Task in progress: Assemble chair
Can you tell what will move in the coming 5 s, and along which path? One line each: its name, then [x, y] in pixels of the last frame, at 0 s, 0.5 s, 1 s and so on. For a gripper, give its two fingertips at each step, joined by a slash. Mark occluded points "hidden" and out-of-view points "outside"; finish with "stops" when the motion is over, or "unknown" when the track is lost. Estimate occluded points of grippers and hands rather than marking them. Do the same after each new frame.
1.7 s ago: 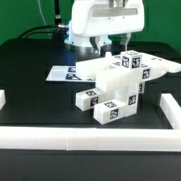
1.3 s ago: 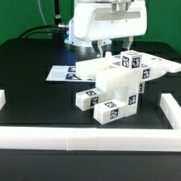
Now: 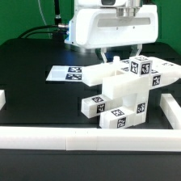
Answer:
white chair assembly: [132, 90] [138, 94] [142, 96] stops
gripper: [107, 67]/[129, 63] [114, 72]/[137, 68] [119, 73]/[143, 70] [115, 71]/[141, 68] [117, 70]/[142, 67] [118, 70]/[144, 69] [121, 70]/[147, 70] [121, 71]/[148, 72] [127, 74]/[153, 76] [128, 77]/[153, 78] [128, 78]/[153, 80]

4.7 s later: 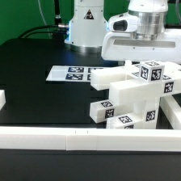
white cube nut with tags: hidden hidden hidden hidden hidden hidden [137, 59] [130, 48] [131, 45] [133, 46] [130, 48]
gripper: [128, 77]/[153, 78] [128, 80]/[154, 82] [128, 84]/[154, 86] [133, 85]/[146, 86] [133, 85]/[145, 86] [131, 73]/[143, 73] [131, 58]/[143, 57] [121, 47]/[134, 46] [120, 47]/[134, 46] [124, 47]/[139, 46] [119, 51]/[133, 49]

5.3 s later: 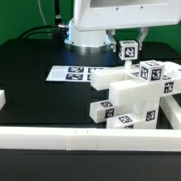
white chair assembly: [142, 96] [141, 96] [141, 96] [140, 96] [140, 96] [139, 95] [137, 95] [136, 95] stops
white cube nut with tags: [128, 50] [128, 53] [128, 57] [127, 57] [127, 57] [126, 57] [124, 57] stops
gripper: [120, 51]/[133, 50] [122, 54]/[135, 53] [118, 58]/[132, 57] [118, 58]/[131, 57] [118, 58]/[132, 57] [118, 57]/[132, 57] [121, 56]/[133, 58] [125, 56]/[134, 59] [122, 56]/[137, 61] [115, 57]/[143, 61] [108, 58]/[141, 58]

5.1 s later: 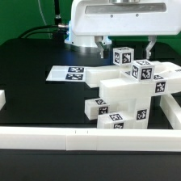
white cube nut with tags: [124, 57] [124, 57] [124, 57] [124, 57] [124, 57] [125, 57] [127, 57] [128, 57] [128, 57] [126, 57] [124, 57]
gripper: [108, 58]/[142, 58] [107, 59]/[140, 57] [116, 59]/[132, 58] [117, 59]/[131, 59] [119, 58]/[131, 60] [123, 58]/[130, 60] [120, 57]/[136, 60] [113, 57]/[143, 60] [108, 61]/[141, 60] [108, 62]/[139, 59] [117, 61]/[130, 60]

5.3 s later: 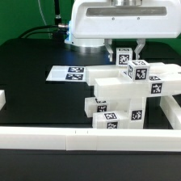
white cube nut with tags: [124, 57] [125, 57] [128, 58] [128, 58] [128, 58] [128, 58] [129, 58] [130, 58] [131, 58] [132, 59] [133, 59]
gripper: [117, 61]/[130, 61] [118, 60]/[129, 62] [123, 60]/[132, 62] [117, 59]/[145, 62] [114, 60]/[147, 61] [114, 61]/[142, 60] [121, 61]/[134, 60] [123, 61]/[136, 62] [124, 61]/[137, 62] [127, 60]/[136, 63] [125, 60]/[141, 63]

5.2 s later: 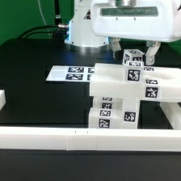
gripper: [121, 60]/[146, 64] [116, 60]/[149, 62] [115, 61]/[148, 60] [124, 61]/[138, 61] [124, 60]/[139, 61] [126, 60]/[138, 62] [128, 60]/[140, 63] [121, 60]/[152, 63] [119, 63]/[153, 63] [123, 64]/[145, 64] [127, 64]/[141, 64]

